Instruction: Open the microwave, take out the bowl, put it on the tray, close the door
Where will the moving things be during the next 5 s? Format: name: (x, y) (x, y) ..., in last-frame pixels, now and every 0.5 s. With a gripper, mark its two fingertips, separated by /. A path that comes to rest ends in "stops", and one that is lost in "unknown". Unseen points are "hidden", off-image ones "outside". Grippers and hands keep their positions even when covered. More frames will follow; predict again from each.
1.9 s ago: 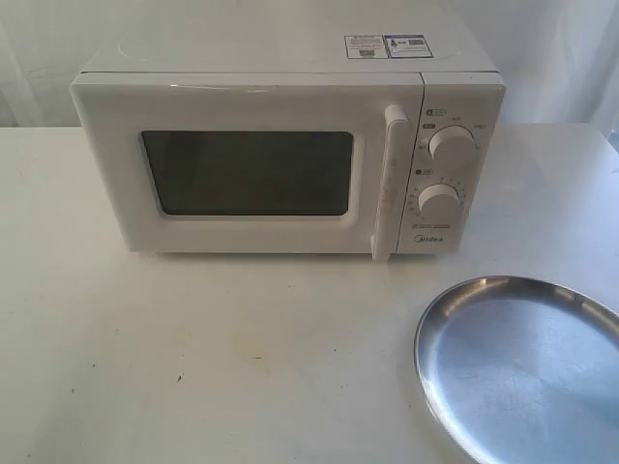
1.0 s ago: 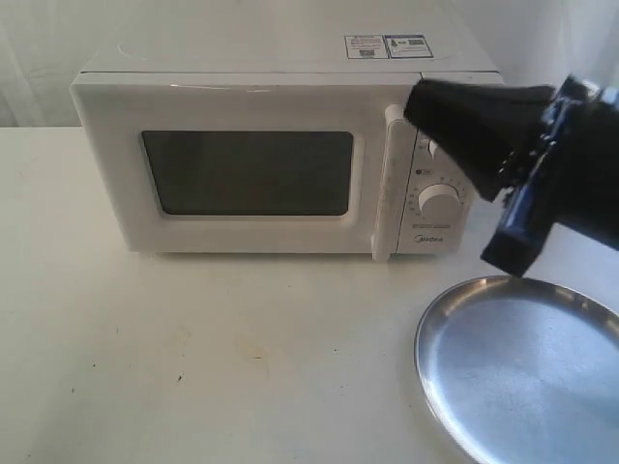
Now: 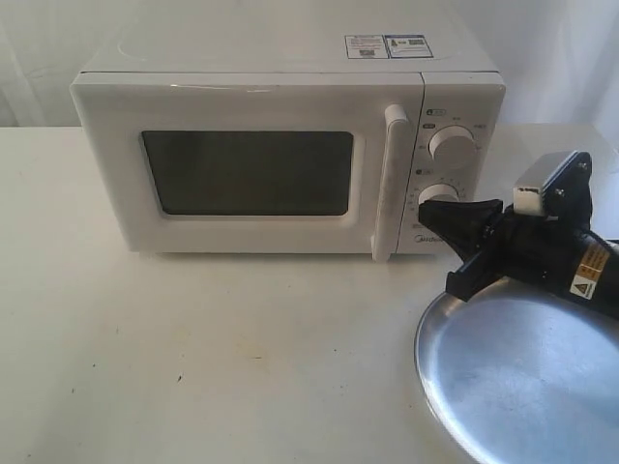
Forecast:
robot's right gripper: (417, 211)/(417, 211) (417, 193)/(429, 185) (369, 203)/(399, 177) (368, 199)/(379, 190) (360, 211)/(369, 201) (363, 214)/(372, 203) (327, 289)/(327, 289) (374, 210)/(374, 210) (401, 187)/(410, 179) (386, 189)/(403, 173) (362, 190)/(377, 175)

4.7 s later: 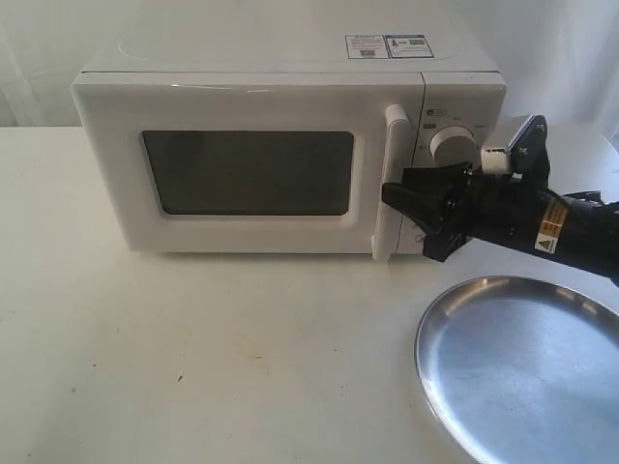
white microwave door: (255, 167) (253, 167) (253, 167) (251, 168) (251, 172) (251, 177) (217, 224) (186, 257) (137, 273) (121, 275) (124, 274)
robot's right gripper: (377, 193)/(393, 178) (364, 186)/(373, 177) (361, 191)/(369, 181) (357, 194)/(365, 184) (352, 194)/(361, 184) (358, 204)/(366, 192) (342, 272)/(346, 257) (392, 261)/(393, 259) (267, 220)/(267, 220) (252, 196)/(261, 181) (234, 204)/(250, 171)

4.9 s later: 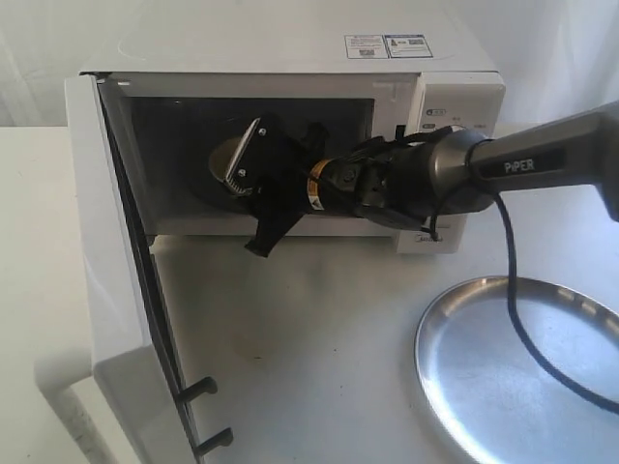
white microwave door: (123, 275) (128, 274) (126, 274) (125, 275) (127, 274) (127, 274) (127, 274) (251, 183) (254, 167) stops
cream bowl: (257, 169) (279, 146) (415, 253) (551, 360) (555, 368) (555, 368) hidden (555, 368) stops
robot's right gripper: (232, 208)/(249, 174) (242, 189)/(244, 186) (382, 311)/(385, 308) (503, 386)/(507, 383) (390, 255)/(391, 255) (108, 69)/(109, 69) (75, 177)/(75, 177) (376, 43)/(376, 43) (383, 50)/(383, 50) (311, 83)/(311, 82) outside

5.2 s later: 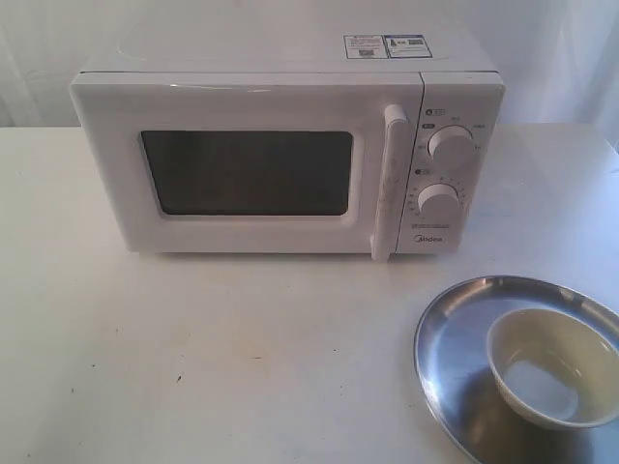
robot's right gripper: outside (617, 211)/(617, 211) outside outside outside outside outside stops

